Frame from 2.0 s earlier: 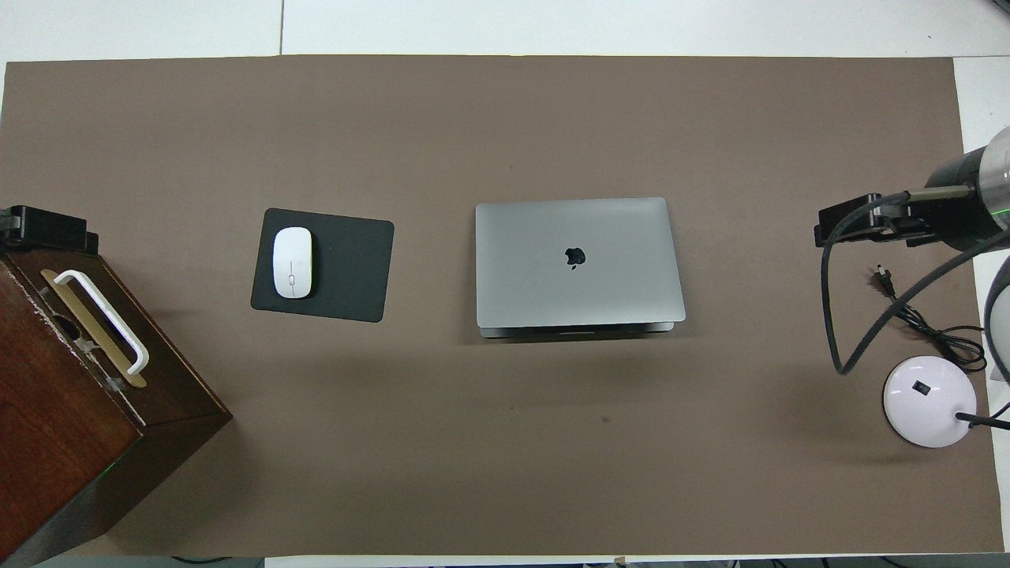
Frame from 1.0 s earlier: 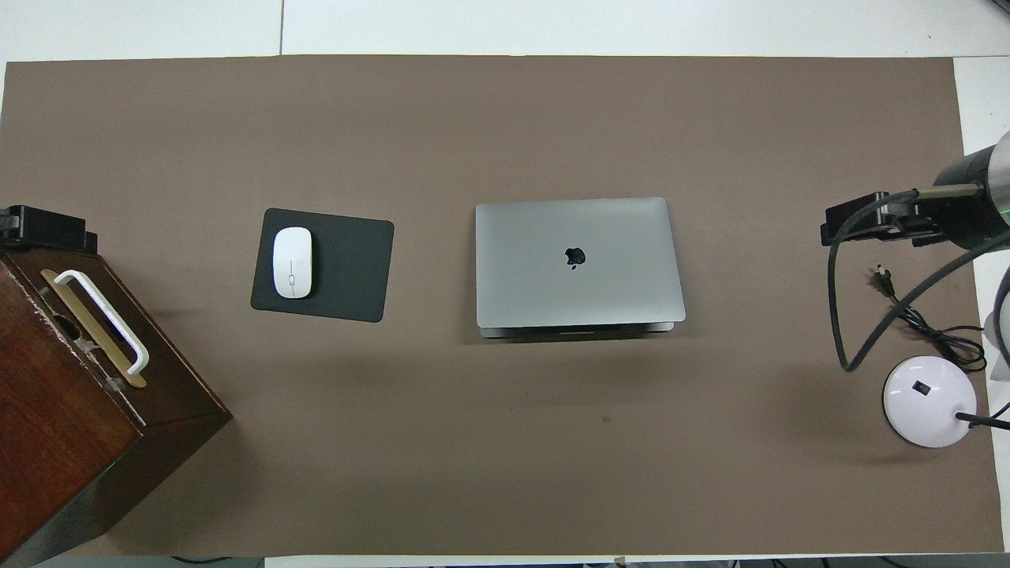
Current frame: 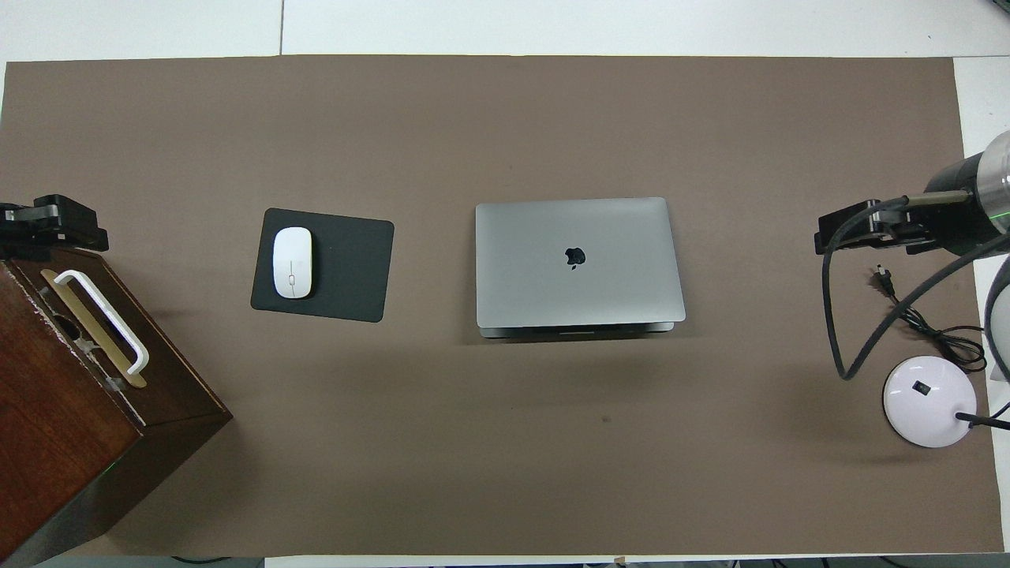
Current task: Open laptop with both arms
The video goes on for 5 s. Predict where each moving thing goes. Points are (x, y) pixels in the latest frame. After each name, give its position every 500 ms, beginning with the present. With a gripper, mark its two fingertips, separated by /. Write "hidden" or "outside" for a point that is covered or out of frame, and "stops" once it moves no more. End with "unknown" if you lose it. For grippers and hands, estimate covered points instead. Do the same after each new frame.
robot's left gripper: (99, 238)/(42, 250) (63, 245)/(62, 245) (56, 227)/(55, 227) (94, 197)/(93, 197) (180, 205)/(179, 205) (271, 264)/(270, 264) (331, 315)/(331, 314) (389, 336)/(388, 336) (452, 355)/(452, 355) (470, 367)/(469, 367) (483, 371)/(483, 371)
robot's right gripper: (908, 244)/(823, 244) (874, 248)/(789, 253) (815, 265)/(735, 283) (777, 278)/(697, 309) (752, 282)/(677, 318) (709, 285)/(643, 327) (682, 282)/(624, 328) (660, 282)/(610, 328) (643, 281)/(601, 328) (629, 284)/(593, 329) (626, 286)/(591, 332)

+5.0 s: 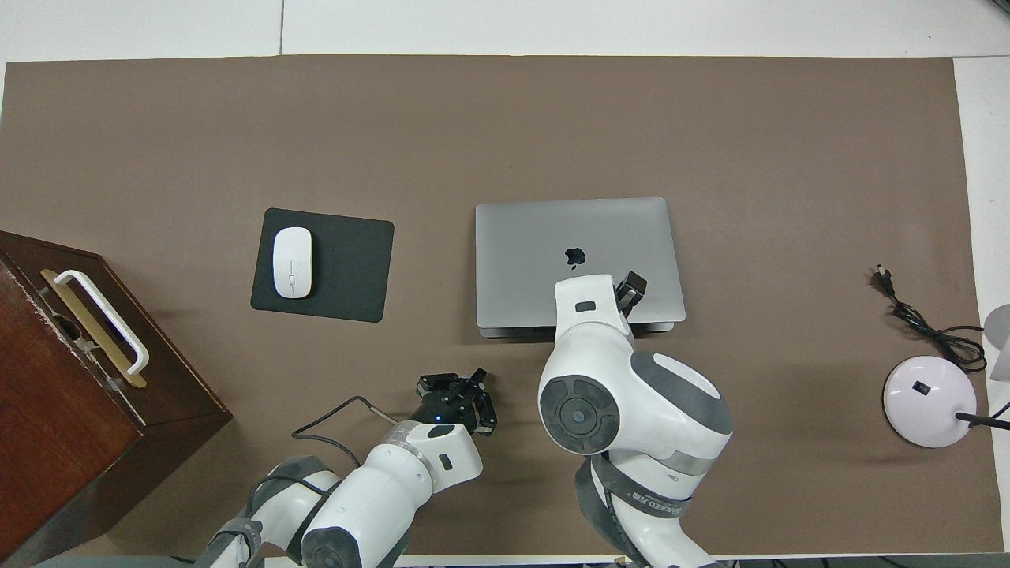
robot's left gripper: (483, 371)/(483, 371) (489, 356)/(488, 356) (495, 342)/(495, 342) (492, 327)/(492, 327) (493, 317)/(493, 317) stops
robot's right gripper: (626, 286)/(591, 332) (625, 285)/(591, 331) (625, 285)/(591, 331) (626, 285)/(592, 330) (626, 284)/(592, 330) (625, 284)/(591, 329) (622, 282)/(588, 327) (626, 272)/(593, 318) (626, 260)/(591, 306) (630, 236)/(595, 285) (637, 222)/(602, 272)

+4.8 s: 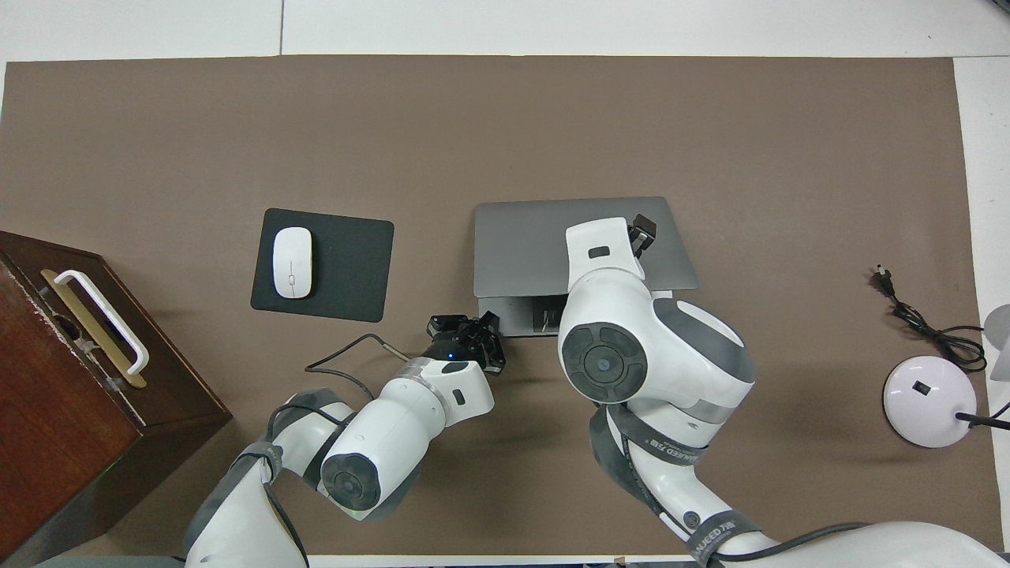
robot's right gripper: (633, 230)/(598, 279) (641, 208)/(605, 259) (647, 190)/(610, 243) (654, 182)/(617, 235) (659, 172)/(621, 225) (661, 163)/(620, 216) (663, 154)/(621, 207) (665, 148)/(622, 201) (673, 136)/(630, 190) (679, 128)/(634, 182) (688, 115)/(642, 169)

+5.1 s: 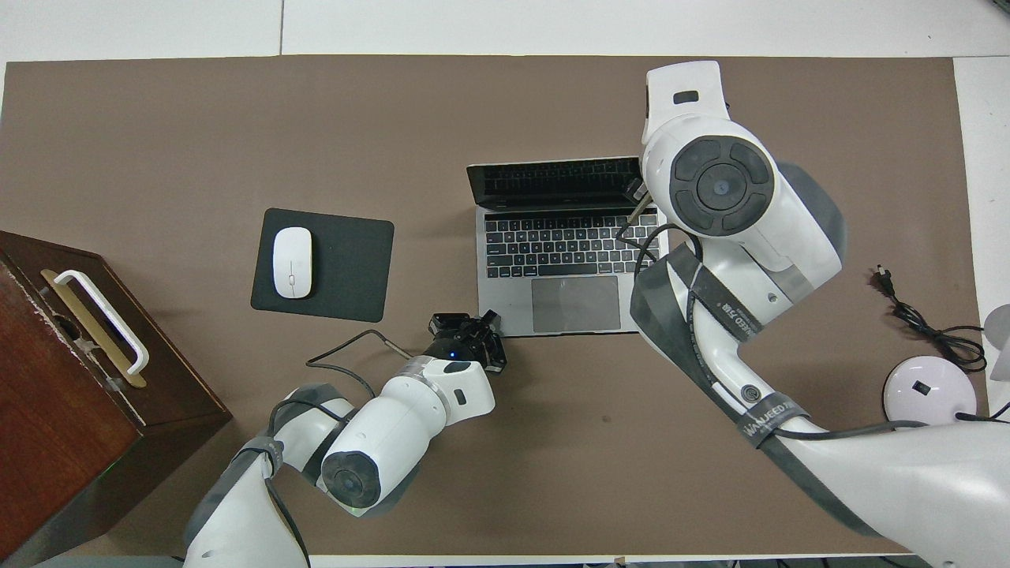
robot's left gripper: (493, 313)/(492, 312) (493, 313)/(492, 312) (495, 310)/(495, 310) (498, 301)/(498, 300) (491, 289)/(491, 289) (487, 268)/(487, 267) (486, 253)/(486, 252) (475, 228)/(475, 228) (455, 202)/(454, 202) (407, 187)/(407, 187) (327, 166)/(326, 166)
robot's right gripper: (690, 114)/(644, 168) (692, 106)/(646, 160) (700, 110)/(649, 162) (708, 128)/(649, 176) (736, 157)/(670, 201) (817, 197)/(740, 231) (861, 231)/(777, 252) (893, 253)/(804, 270) (897, 255)/(808, 272) (906, 255)/(816, 270) (939, 253)/(848, 263)

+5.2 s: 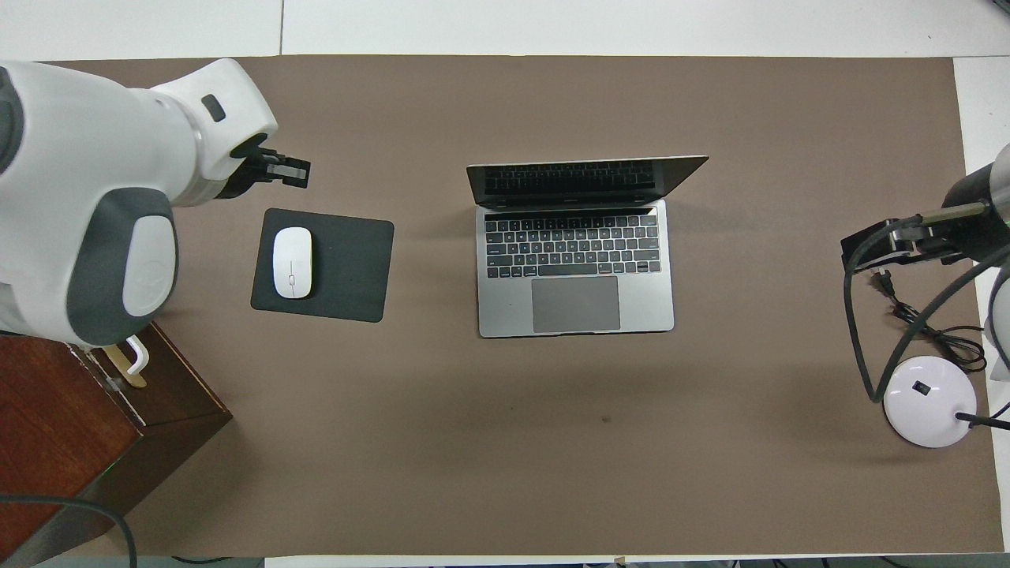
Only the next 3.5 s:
robot's left gripper: (290, 164)/(289, 164) (155, 190)/(154, 190) (72, 221)/(71, 221) (52, 252)/(52, 252) (61, 257)/(21, 256) (72, 249)/outside stops
robot's right gripper: (943, 254)/(852, 264) (949, 271)/(858, 279) (938, 274)/(848, 284) stops

